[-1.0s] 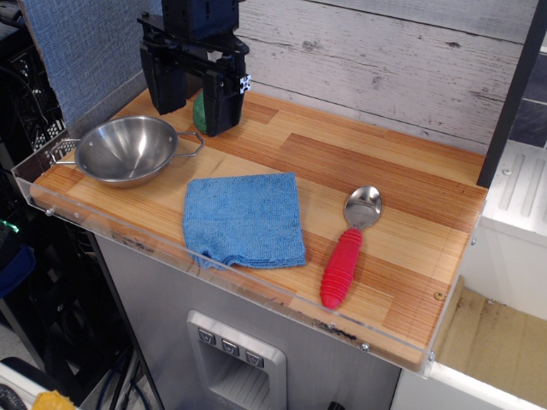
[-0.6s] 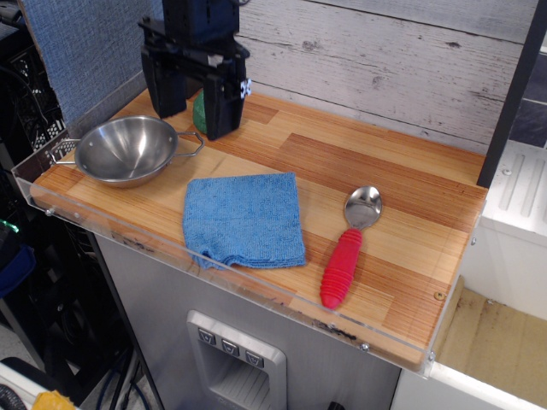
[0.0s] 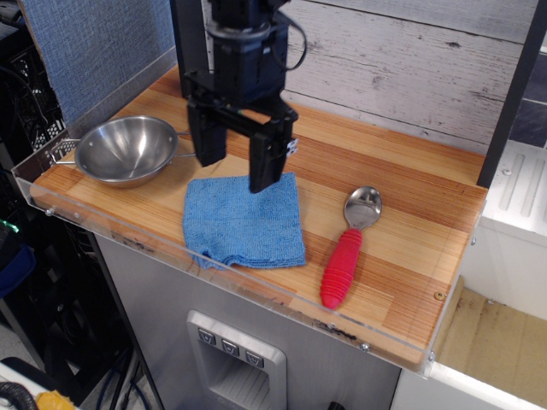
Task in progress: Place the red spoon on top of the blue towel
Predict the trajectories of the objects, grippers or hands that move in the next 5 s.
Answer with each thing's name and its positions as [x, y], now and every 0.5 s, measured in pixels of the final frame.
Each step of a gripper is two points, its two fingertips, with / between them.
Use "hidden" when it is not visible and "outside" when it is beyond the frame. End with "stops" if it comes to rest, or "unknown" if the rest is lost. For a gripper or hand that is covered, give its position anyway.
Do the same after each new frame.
red-handled metal spoon: [350, 244] [350, 244] [350, 244] [351, 245] [360, 248] [344, 234] [273, 190] [242, 202] [224, 210] stops
black robot gripper: [212, 161]/[264, 187] [227, 164]/[281, 193] [290, 200]/[343, 234] [324, 240]/[370, 272] [344, 255]/[371, 272] [328, 240]/[353, 256] [253, 195]/[278, 210] [224, 207]/[247, 221] [208, 204]/[236, 220] [197, 138]/[245, 166] [189, 121]/[235, 150]

